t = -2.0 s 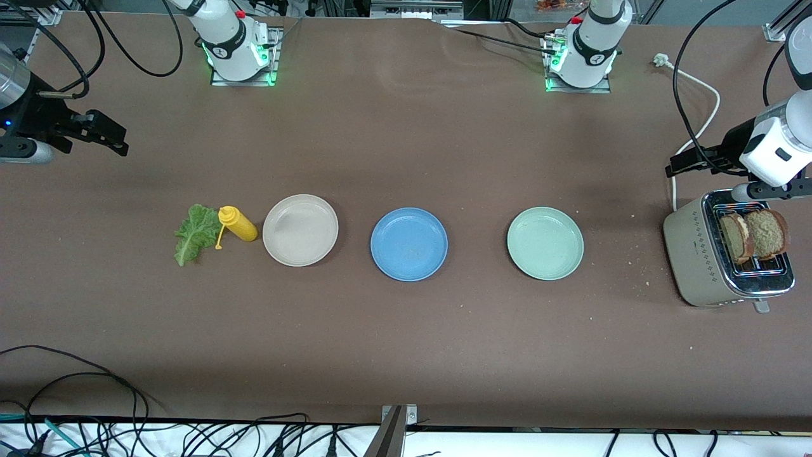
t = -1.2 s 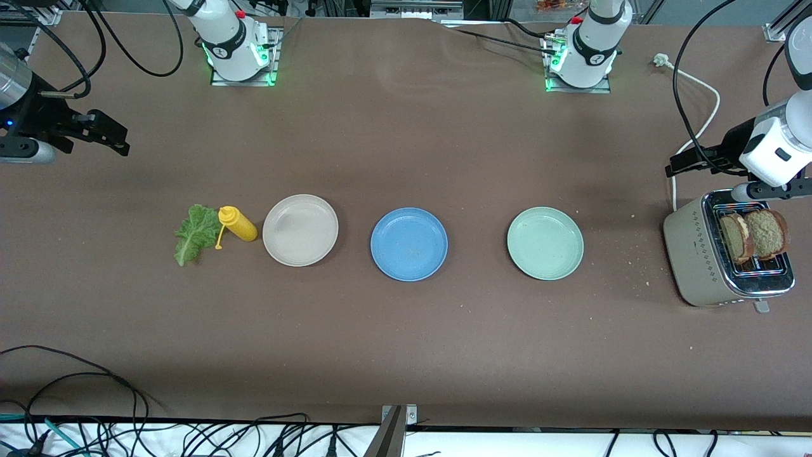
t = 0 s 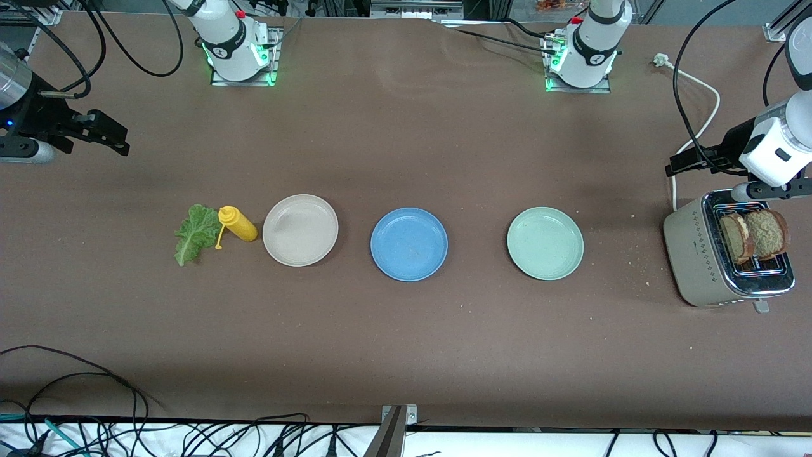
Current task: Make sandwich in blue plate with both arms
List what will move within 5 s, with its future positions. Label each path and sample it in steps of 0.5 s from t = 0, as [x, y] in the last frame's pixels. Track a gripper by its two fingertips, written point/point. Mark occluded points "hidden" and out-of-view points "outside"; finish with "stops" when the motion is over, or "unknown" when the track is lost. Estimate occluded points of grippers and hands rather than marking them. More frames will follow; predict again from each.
bread slice: [736, 239] [736, 239] [736, 239] [736, 239] [736, 239] [736, 239] [738, 237] [751, 225] [764, 214] [691, 196] [607, 190]
robot's left gripper: [669, 171]/[709, 168] [705, 174]/[746, 167] [778, 182]/outside [770, 209]/[809, 202] [736, 229]/[773, 221] [723, 233]/[760, 225] [723, 233]/[744, 229] [740, 230]/[745, 229] [774, 200]/[779, 199] [724, 175]/[727, 175] [621, 179]/[623, 179]

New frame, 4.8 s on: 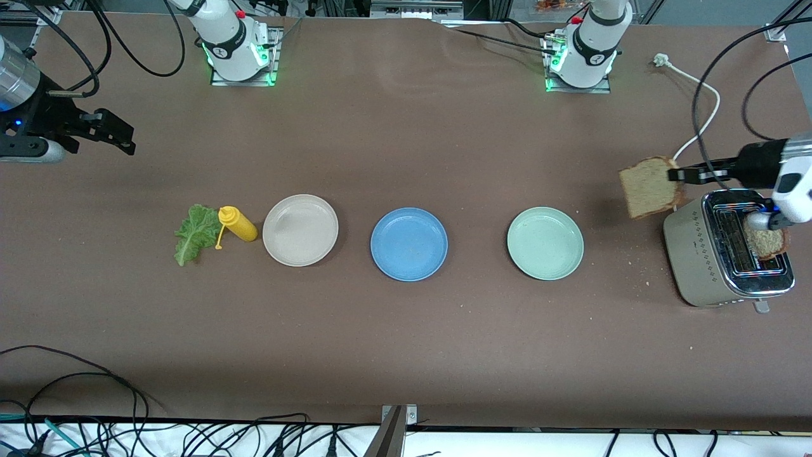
bread slice: [651, 187] [561, 194] [470, 200] [446, 215] [422, 230] [400, 244] [400, 245] [402, 244] [406, 242] stops
robot's left gripper: [669, 174]/[671, 173] [558, 183]/[560, 182] [473, 184]/[475, 183] [424, 203]/[426, 202] [407, 225]/[409, 224] [401, 228]/[403, 227] [400, 230]/[402, 228] [402, 232]/[406, 229] [408, 229]/[421, 219] [428, 217]/[453, 202] [534, 212]/[566, 195]

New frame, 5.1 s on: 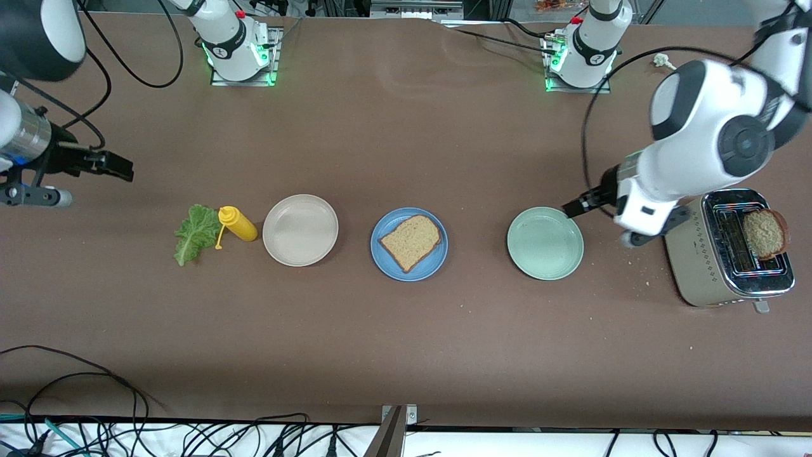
green lettuce leaf: [197, 234] [197, 234] [197, 234] [195, 233] [189, 232] [182, 230] [159, 216] [171, 202] [246, 187] [347, 198] [383, 211]
robot's left gripper: [561, 209]/[596, 191] [642, 200]/[686, 187] [690, 194]/[735, 185] [701, 187]/[746, 180] [705, 187]/[750, 179] [705, 187]/[750, 179] [708, 187]/[753, 178] [750, 182]/[798, 176] [798, 187]/outside [783, 198]/outside [747, 194]/[793, 190]
robot's right gripper: [80, 171]/[129, 176] [95, 211]/[139, 217] [144, 231]/[178, 240] [167, 236]/[197, 244] [181, 247]/[191, 250] [172, 250]/[174, 250] [143, 237]/[145, 238] [152, 225]/[154, 225] [228, 210]/[231, 211] [327, 216]/[329, 217] [382, 237]/[384, 238]

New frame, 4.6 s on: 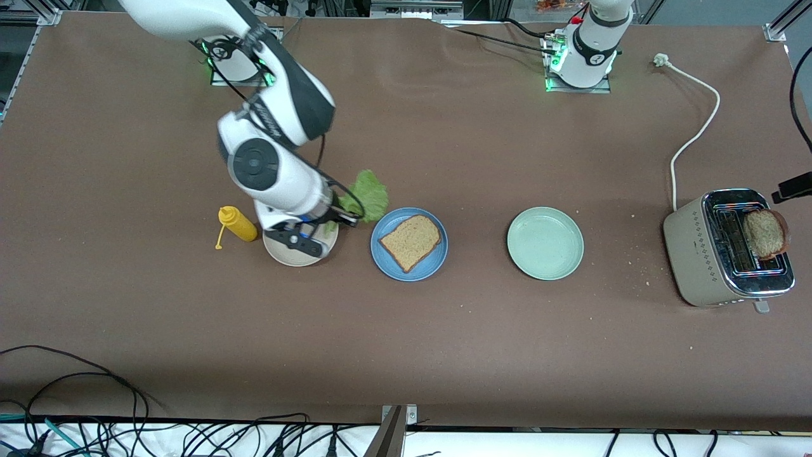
green lettuce leaf: [362, 199] [387, 212] [406, 225] [401, 233] stops
robot's left gripper: [776, 198]/outside [745, 193]/[790, 189] [739, 189]/[785, 185] stops
robot's right gripper: [340, 220]/[342, 220] [387, 238]/[388, 239] [390, 242]/[400, 248] [380, 238]/[409, 253] [350, 234]/[384, 247] [264, 220]/[306, 224] [183, 191]/[229, 183] [144, 187]/[187, 181] [159, 196]/[192, 182] [175, 210]/[198, 187] [196, 226]/[210, 197]

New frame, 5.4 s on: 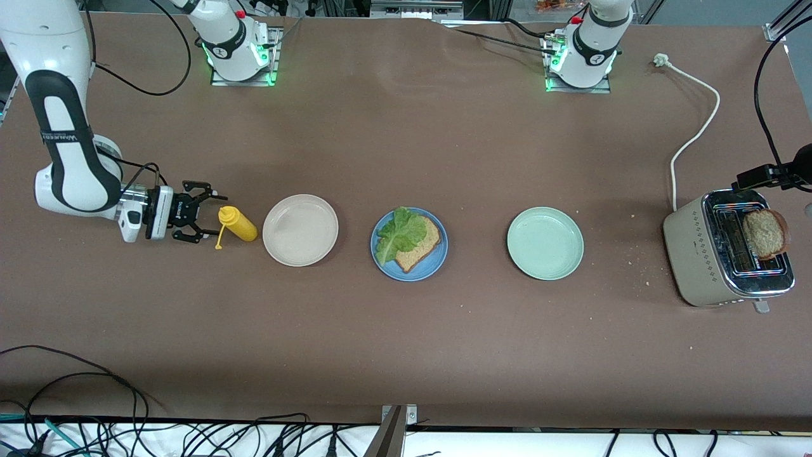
yellow mustard bottle: [236, 223] [236, 224] [236, 226] [237, 228] [237, 231] [253, 242] [307, 238] [330, 230] [340, 222] [336, 220] [332, 218]
robot's right gripper: [219, 232]/[226, 200] [228, 237]/[230, 203] [235, 241]/[237, 207] [246, 236]/[248, 212] [248, 233]/[248, 228] [257, 242]/[257, 237] [304, 238]/[305, 233] [334, 226]/[335, 221] [343, 229]/[343, 225] [337, 228]/[337, 224] [333, 228]/[333, 224]

